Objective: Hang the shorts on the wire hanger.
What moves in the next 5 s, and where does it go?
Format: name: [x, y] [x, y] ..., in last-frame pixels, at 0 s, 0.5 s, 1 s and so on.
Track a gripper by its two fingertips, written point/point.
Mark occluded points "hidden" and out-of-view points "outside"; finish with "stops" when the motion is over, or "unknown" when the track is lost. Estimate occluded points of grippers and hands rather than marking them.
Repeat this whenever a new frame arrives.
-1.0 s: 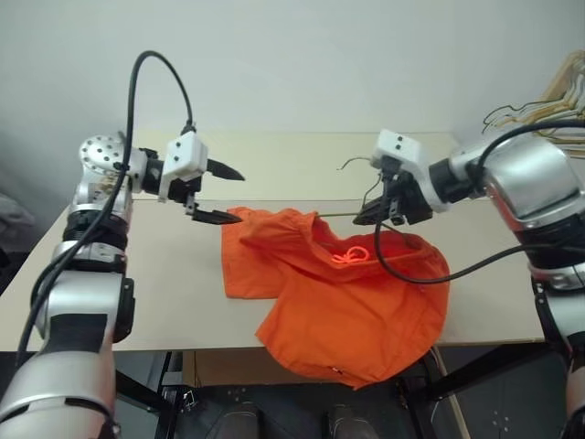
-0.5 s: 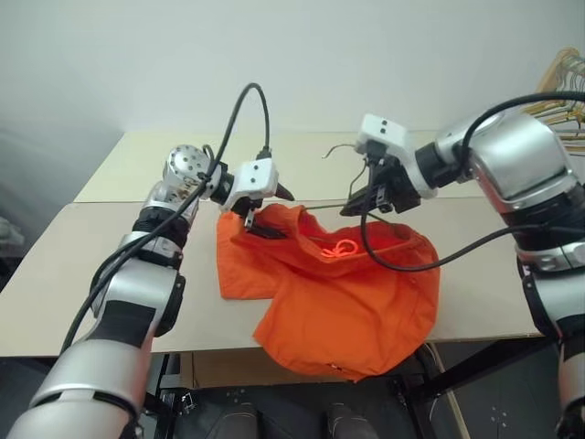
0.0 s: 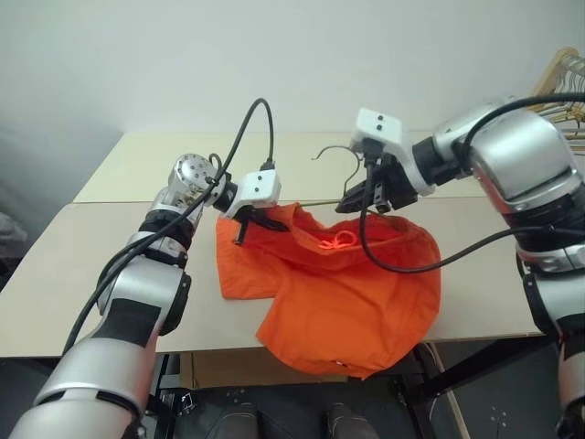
orange shorts: [332, 282] [330, 279] [322, 275] [332, 275] [381, 273] [429, 271] [484, 269] [514, 282] [537, 293] [540, 297] [543, 300]
wire hanger: [342, 204] [339, 202] [334, 198] [349, 200] [427, 209] [505, 219] [570, 221] hidden hidden hidden hidden
left gripper: [288, 228]/[287, 230] [284, 222]/[283, 225] [280, 220]/[279, 222] [282, 215]/[282, 219] [286, 185]/[294, 199] [291, 156]/[306, 179] [295, 140]/[314, 170] [295, 146]/[314, 176] [294, 151]/[314, 181] stops
right gripper: [336, 209]/[335, 211] [372, 193]/[362, 222] [399, 215]/[392, 249] [386, 239]/[385, 243] [438, 251]/[437, 255] [489, 262]/[488, 266] [534, 262]/[533, 267] outside outside outside outside

